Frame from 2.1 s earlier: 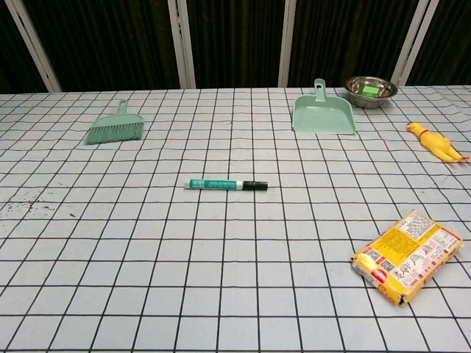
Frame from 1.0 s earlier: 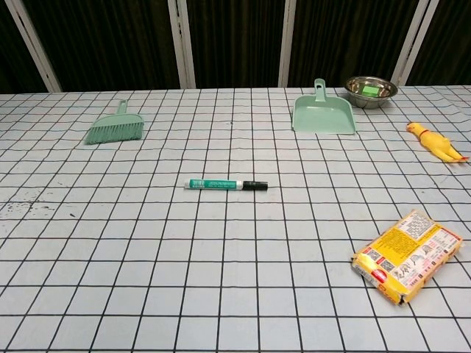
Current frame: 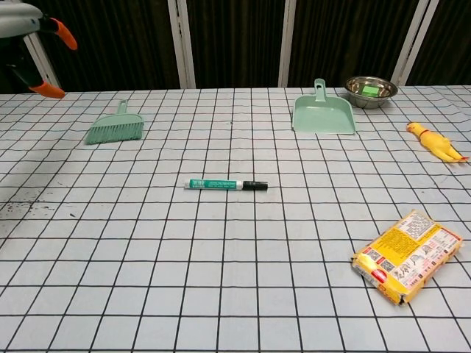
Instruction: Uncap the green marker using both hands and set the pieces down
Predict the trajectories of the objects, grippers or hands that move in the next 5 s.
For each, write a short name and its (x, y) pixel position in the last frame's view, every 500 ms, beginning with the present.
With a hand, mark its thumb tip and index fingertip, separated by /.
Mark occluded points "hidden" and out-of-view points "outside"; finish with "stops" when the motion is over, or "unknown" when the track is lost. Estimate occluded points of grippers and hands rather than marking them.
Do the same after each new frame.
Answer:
green and white marker: (219, 185) (219, 185) (219, 185) (219, 185) (219, 185) (219, 185) (219, 182) (222, 171) (228, 144) (237, 109) (249, 100)
black marker cap: (255, 186) (255, 186) (255, 186) (255, 186) (255, 186) (255, 184) (255, 181) (259, 170) (269, 141) (283, 105) (297, 96)
left robot hand: (63, 95)/(75, 48) (128, 135)/(137, 102) (185, 176)/(190, 150) (204, 188)/(205, 170) (209, 190)/(208, 178) (211, 192)/(210, 180) (212, 188)/(211, 177) (216, 178)/(214, 166) (221, 150)/(219, 139) (230, 115)/(227, 104) (241, 106)/(238, 95)

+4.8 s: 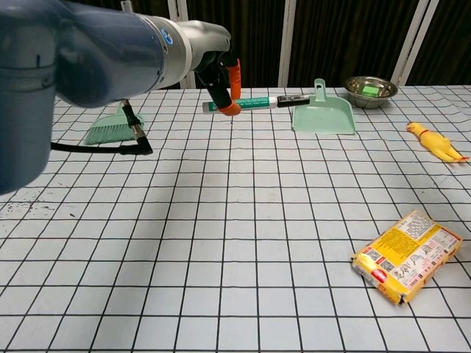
green and white marker: (247, 104) (252, 94) (261, 98) (266, 99) (270, 105) (274, 106) (274, 106) (274, 106) (262, 108) (204, 124) (185, 176)
black marker cap: (294, 101) (301, 89) (309, 93) (314, 92) (319, 100) (322, 101) (323, 101) (324, 101) (334, 104) (336, 136) (319, 207)
left robot hand: (238, 110)/(235, 99) (244, 101)/(241, 89) (252, 104)/(249, 93) (258, 106)/(254, 93) (263, 113)/(258, 101) (266, 113)/(262, 101) (266, 113)/(262, 101) (267, 113)/(263, 101) (253, 115)/(250, 103) (195, 130)/(193, 118) (166, 143)/(174, 125)
right robot hand: outside (419, 118)/(398, 71) (370, 101)/(358, 69) (343, 111)/(335, 88) (325, 102)/(321, 86) (323, 102)/(319, 88) (322, 105)/(320, 92) (317, 107)/(320, 95) (327, 110)/(332, 98) (336, 134)/(334, 122) (336, 153)/(329, 119)

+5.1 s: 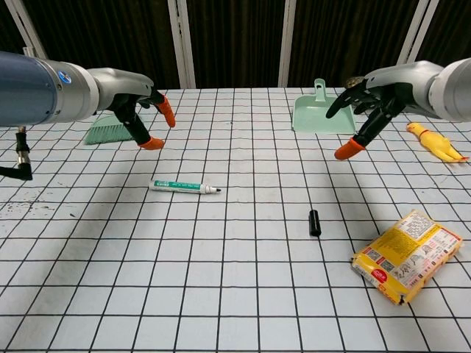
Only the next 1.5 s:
left robot hand: (162, 145)/(173, 126) (119, 101)/(136, 81) (0, 57)/(9, 29) outside
right robot hand: (336, 156)/(328, 116) (397, 107)/(390, 60) (439, 104)/(431, 49) outside

